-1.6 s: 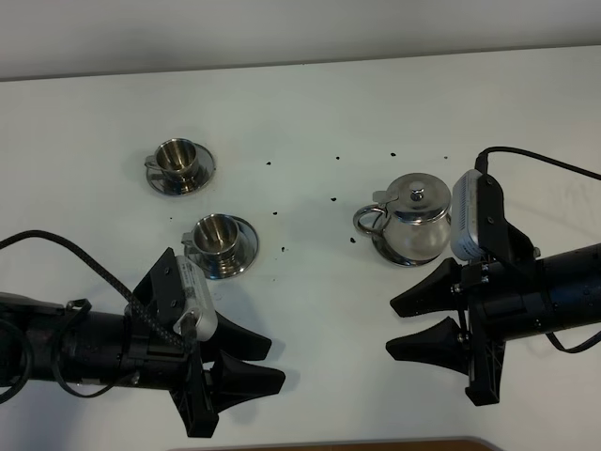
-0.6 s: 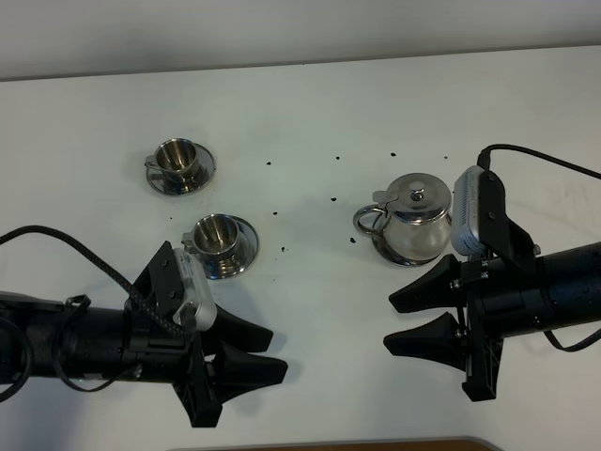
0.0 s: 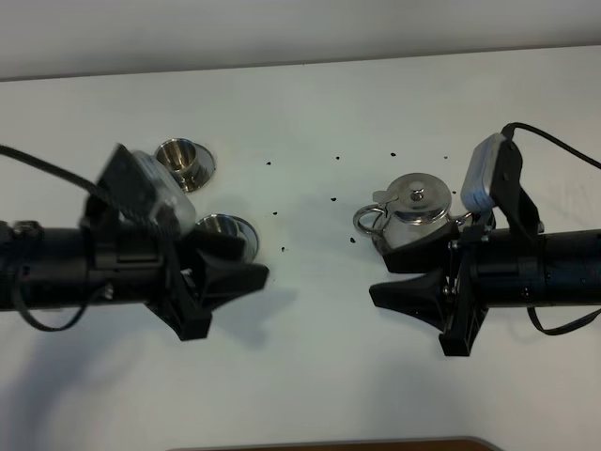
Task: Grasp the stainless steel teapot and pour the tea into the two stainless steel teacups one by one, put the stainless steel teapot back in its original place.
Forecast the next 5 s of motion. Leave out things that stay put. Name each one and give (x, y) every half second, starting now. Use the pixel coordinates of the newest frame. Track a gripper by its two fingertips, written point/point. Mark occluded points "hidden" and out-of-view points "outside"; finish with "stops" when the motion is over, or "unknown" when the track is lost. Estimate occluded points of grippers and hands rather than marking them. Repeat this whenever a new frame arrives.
right gripper: (383, 257)/(369, 291) (396, 188)/(376, 216) (415, 130)/(391, 153) (442, 89)/(419, 112) (441, 88)/(420, 112) (424, 108)/(405, 134) (397, 131)/(379, 158) (351, 150)/(334, 175) (349, 145)/(331, 172) (347, 140)/(328, 169) (357, 161)/(339, 194)

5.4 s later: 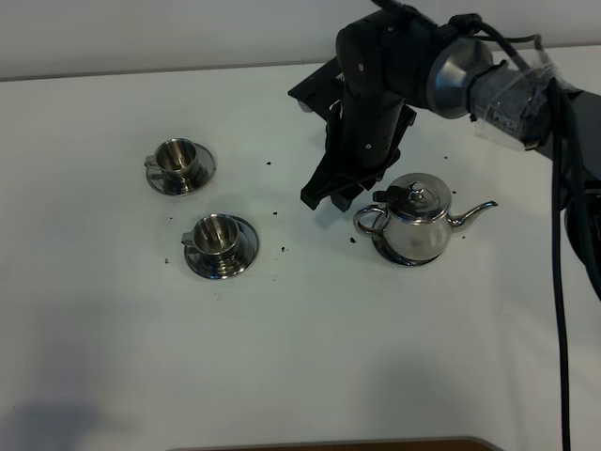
stainless steel teapot: (416, 218) (417, 219) (417, 219) (417, 219) (417, 219) (417, 219) (420, 221) (425, 224) (431, 228) (436, 232) (441, 235)
round steel saucer: (409, 235) (409, 236) (409, 237) (409, 237) (409, 237) (409, 237) (413, 240) (418, 244) (424, 249) (429, 254) (433, 258)
right gripper: (362, 177)/(343, 210) (366, 195)/(345, 230) (356, 214)/(332, 246) (361, 212)/(338, 244) (363, 203)/(344, 235) (364, 211)/(344, 245) (376, 227)/(355, 261) (394, 247)/(371, 282) (406, 260)/(381, 295) (408, 264)/(382, 298) (405, 268)/(379, 303)

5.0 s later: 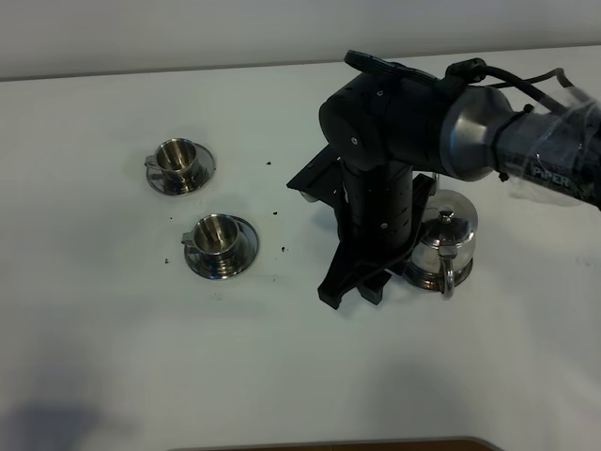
right gripper: (403, 269)/(377, 303) (436, 207)/(395, 234) (439, 217)/(393, 227) (445, 248)/(395, 253) (463, 281)/(415, 284) (493, 284)/(436, 289) (485, 280)/(426, 282) (479, 280)/(422, 280) (476, 280)/(420, 279) (470, 280)/(423, 280) (456, 282)/(436, 283)

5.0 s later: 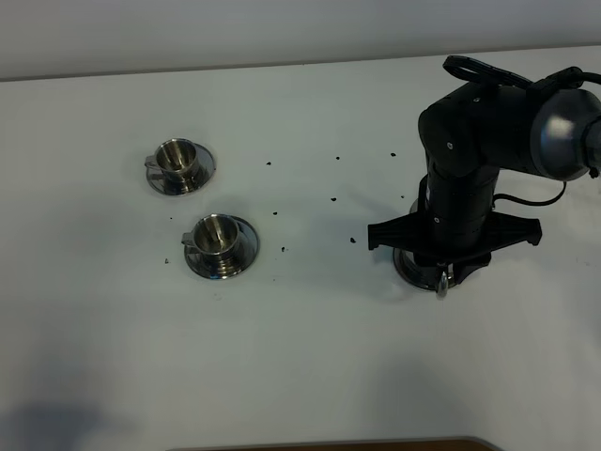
stainless steel teapot: (439, 235) (441, 234) (442, 231) (443, 227) (443, 223) (420, 199) (397, 175) (356, 155) (303, 141) (248, 141) (237, 133)
right gripper: (455, 282)/(436, 283) (457, 283)/(441, 284) (459, 279)/(445, 280) (462, 273)/(448, 275) (464, 268)/(451, 270) (453, 238)/(442, 242) (441, 208)/(434, 214) (405, 180)/(399, 187) (353, 156)/(348, 164) (298, 147)/(295, 157) (284, 133)/(282, 142)

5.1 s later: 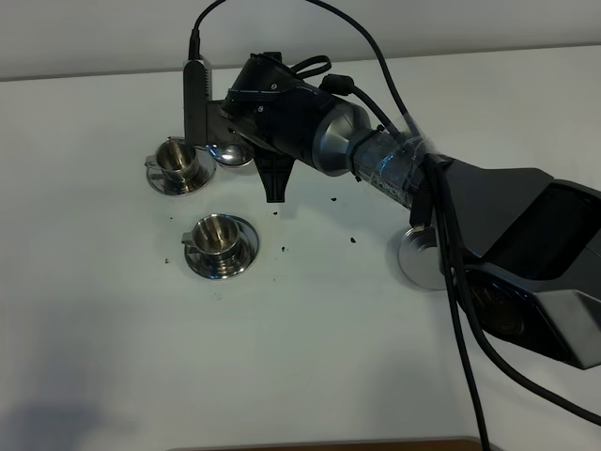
stainless steel teapot: (239, 131) (237, 120) (239, 118) (236, 121) (234, 115) (231, 107) (227, 102) (224, 97) (228, 90) (237, 79) (235, 78)
right gripper: (284, 129)/(283, 138) (279, 113)/(280, 123) (275, 105)/(277, 115) (268, 103)/(272, 112) (264, 95)/(268, 103) (259, 84)/(264, 93) (254, 78)/(259, 86) (250, 73)/(256, 81) (254, 66)/(259, 73) (262, 54)/(268, 62) (260, 53)/(265, 60)

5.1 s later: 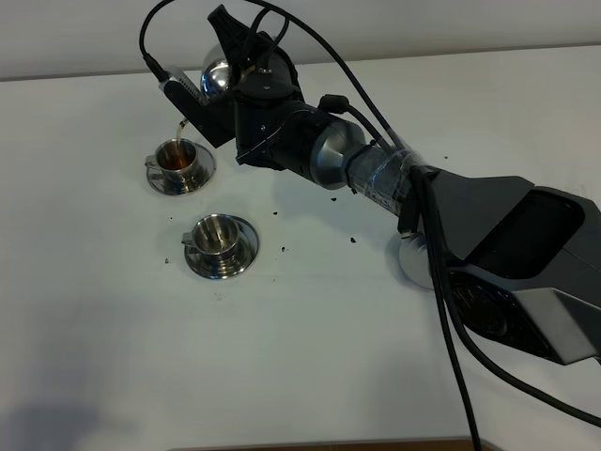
stainless steel teapot: (235, 78) (233, 77) (232, 75) (233, 78) (234, 84) (235, 90) (238, 106) (234, 124) (237, 140) (248, 143) (258, 95)
right gripper: (259, 53)/(265, 60) (257, 51)/(262, 59) (255, 50)/(261, 57) (256, 53)/(262, 61) (260, 60)/(265, 68) (263, 67)/(268, 76) (271, 88)/(275, 97) (280, 120)/(280, 129) (291, 147)/(288, 156) (304, 155)/(300, 164) (319, 113)/(315, 122)

